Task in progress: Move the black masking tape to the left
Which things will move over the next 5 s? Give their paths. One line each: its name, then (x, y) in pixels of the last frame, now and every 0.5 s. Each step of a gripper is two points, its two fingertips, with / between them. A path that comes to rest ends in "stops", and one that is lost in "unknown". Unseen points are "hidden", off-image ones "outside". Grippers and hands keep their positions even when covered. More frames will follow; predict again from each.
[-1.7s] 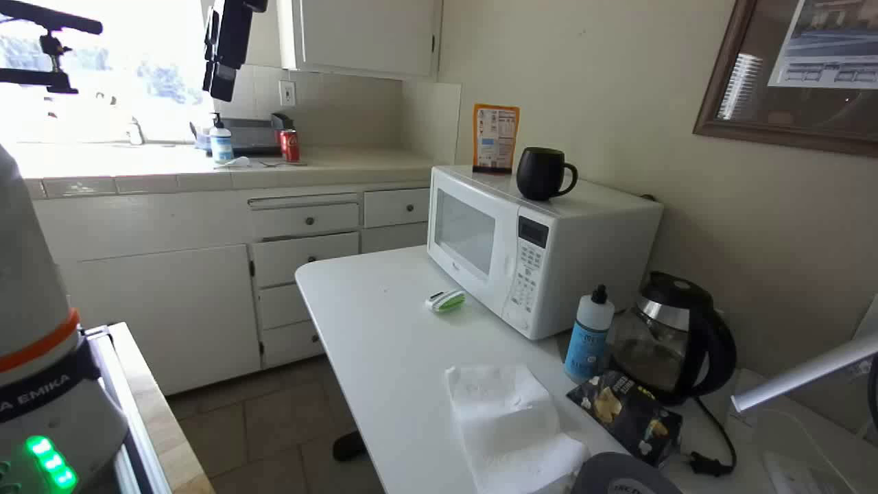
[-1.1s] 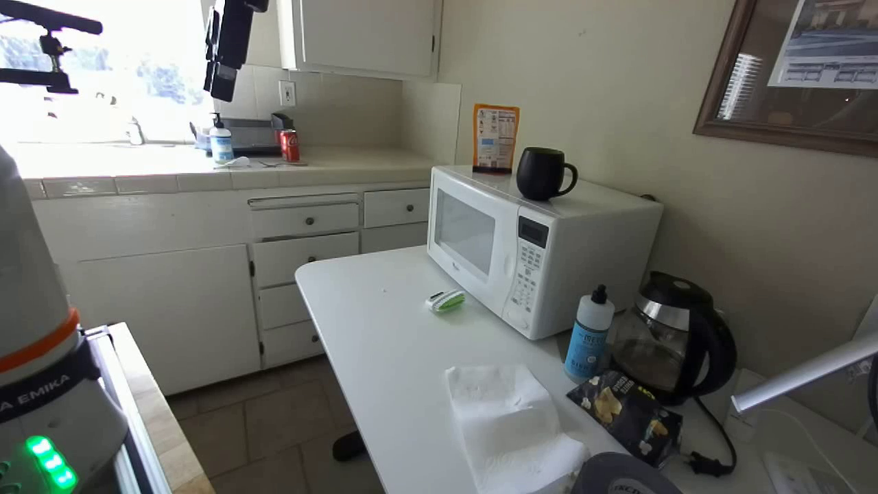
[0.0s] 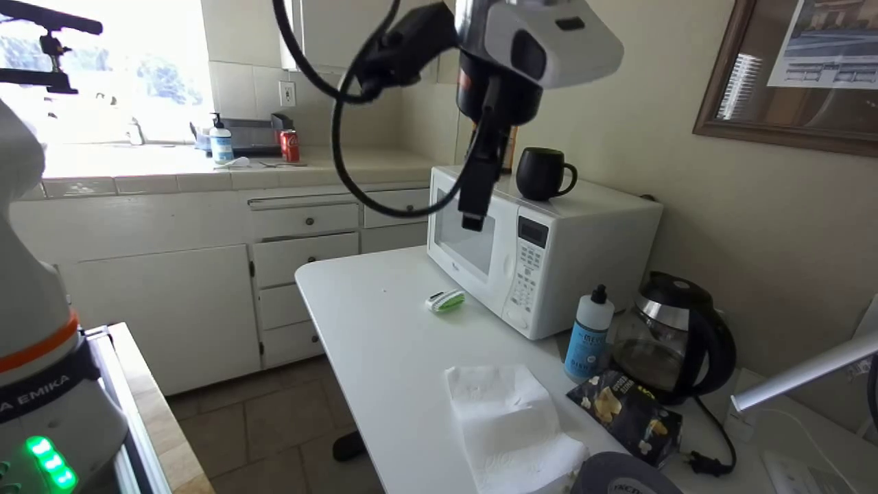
black tape roll: (626, 493) (626, 493) (626, 493) (626, 493) (626, 493) (626, 493) (626, 493) (626, 493) (631, 479) (641, 435) (625, 403)
gripper: (468, 224)/(480, 178) (543, 350)/(564, 291) (552, 400)/(575, 339) (559, 408)/(584, 349) (589, 486)/(617, 428) outside outside outside outside (632, 493)/(638, 458) (609, 464)/(614, 429)

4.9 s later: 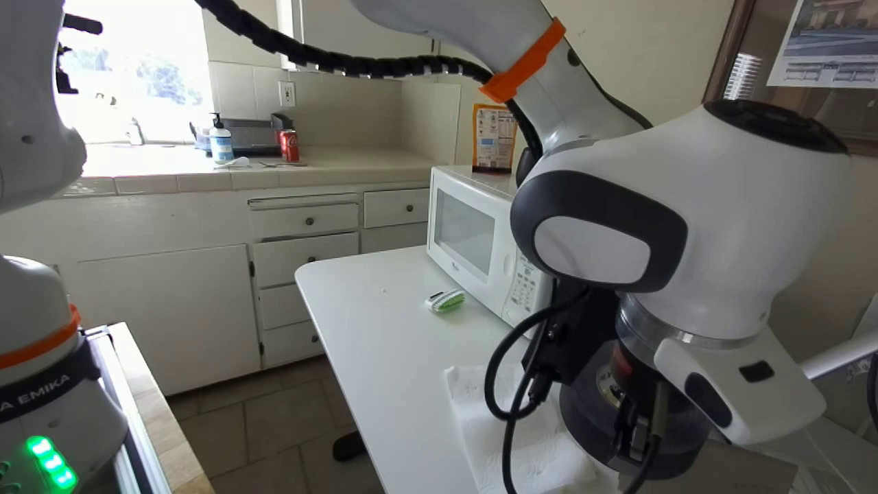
black tape roll: (635, 410) (597, 383) (559, 356) (530, 305) (520, 271) (490, 267) (431, 251) (413, 285) (411, 312) (412, 312) (418, 316)
brown paper napkin: (713, 479) (666, 445) (618, 411) (585, 350) (575, 311) (540, 313) (464, 302) (429, 357) (402, 405) (386, 410) (386, 410)
gripper: (618, 467)/(623, 431) (565, 453)/(572, 419) (524, 428)/(532, 397) (525, 351)/(527, 322) (516, 318)/(515, 290) (496, 319)/(495, 292) (410, 288)/(416, 265) (389, 324)/(403, 303) (390, 352)/(405, 332) (371, 342)/(388, 326) (368, 333)/(385, 325)

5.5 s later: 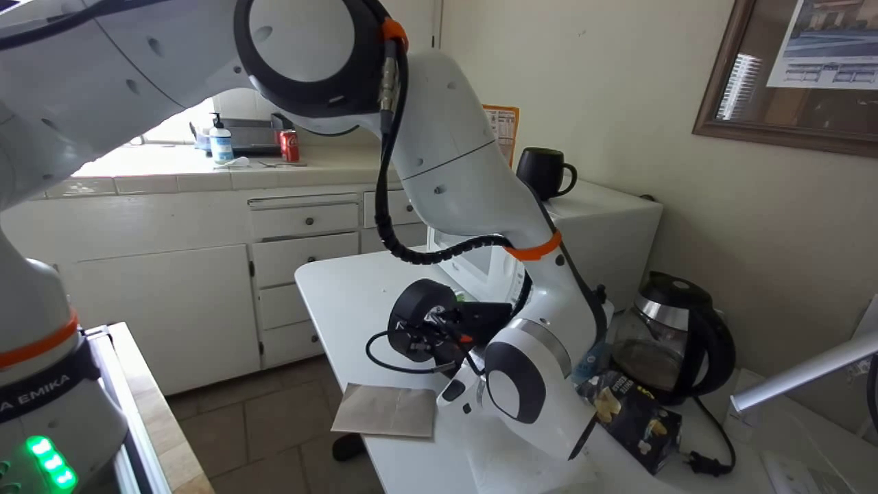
black tape roll: (424, 320) (431, 325) (437, 329) (438, 329) (440, 328) stops
gripper: (391, 321)/(408, 321) (406, 319)/(421, 323) (408, 319)/(423, 325) (410, 312)/(430, 323) (412, 307)/(439, 321) (450, 328)/(487, 342) (423, 333)/(470, 341) (348, 309)/(393, 312) (293, 275)/(337, 280) (296, 283)/(340, 287) (313, 275)/(343, 273)

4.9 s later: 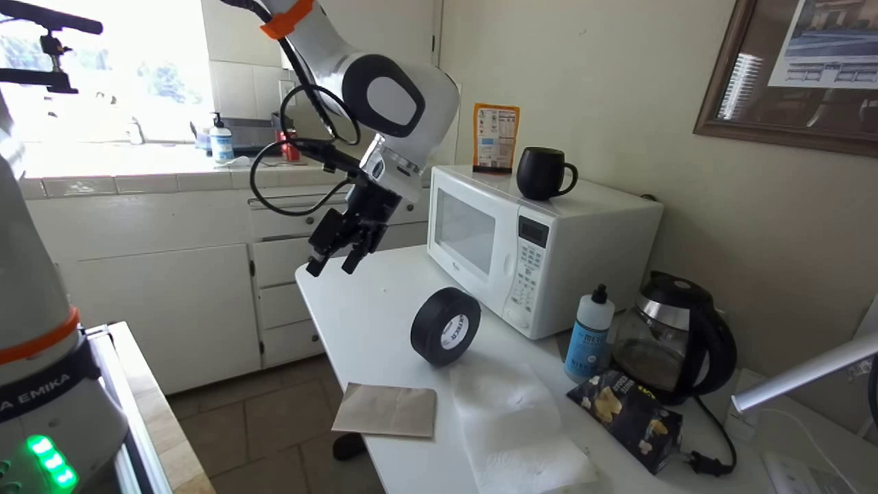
black tape roll: (446, 327) (446, 327) (446, 327) (446, 327) (446, 327) (446, 327) (446, 327) (446, 327) (446, 327) (442, 327) (429, 320)
gripper: (314, 276)/(345, 273) (332, 264)/(346, 267) (371, 268)/(373, 274) (377, 266)/(378, 274) (409, 275)/(406, 287) (418, 286)/(415, 302) (432, 288)/(429, 304) (443, 291)/(441, 308) (444, 299)/(443, 314) (443, 307)/(443, 317) (426, 304)/(425, 310)

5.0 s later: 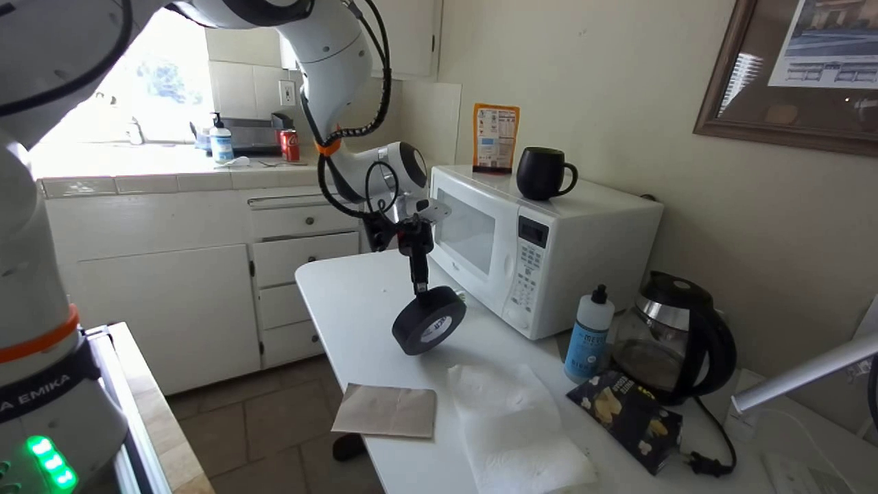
black tape roll: (429, 320) (430, 322) (414, 321) (394, 317) (373, 313) stops
gripper: (426, 304)/(425, 310) (431, 314)/(428, 316) (419, 320)/(415, 317) (391, 325)/(386, 316) (377, 327)/(373, 312) (384, 307)/(375, 278) (401, 276)/(388, 258) (415, 298)/(404, 284) (412, 306)/(402, 292) (404, 310)/(396, 297) (400, 309)/(394, 296)

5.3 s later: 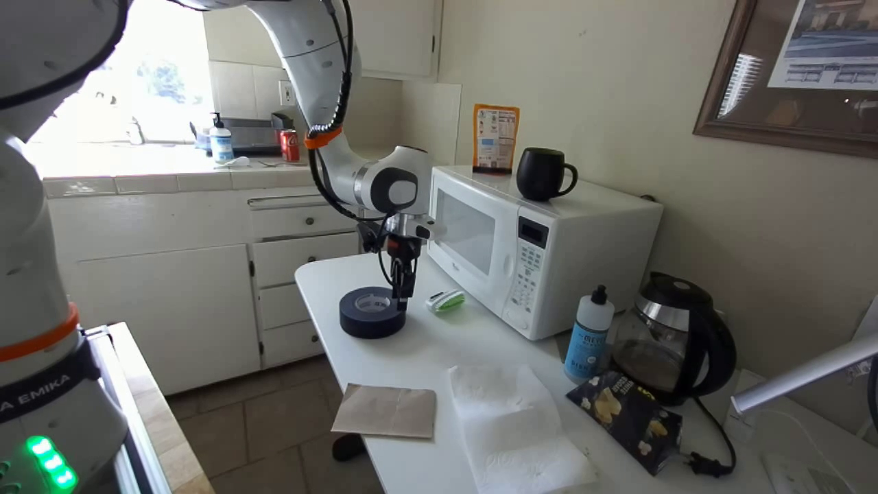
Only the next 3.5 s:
gripper: (402, 309)/(396, 298) (403, 308)/(399, 301) (403, 305)/(401, 303) (426, 285)/(425, 283) (487, 295)/(487, 293) (507, 316)/(507, 304) (507, 323)/(514, 299) (456, 301)/(460, 281)

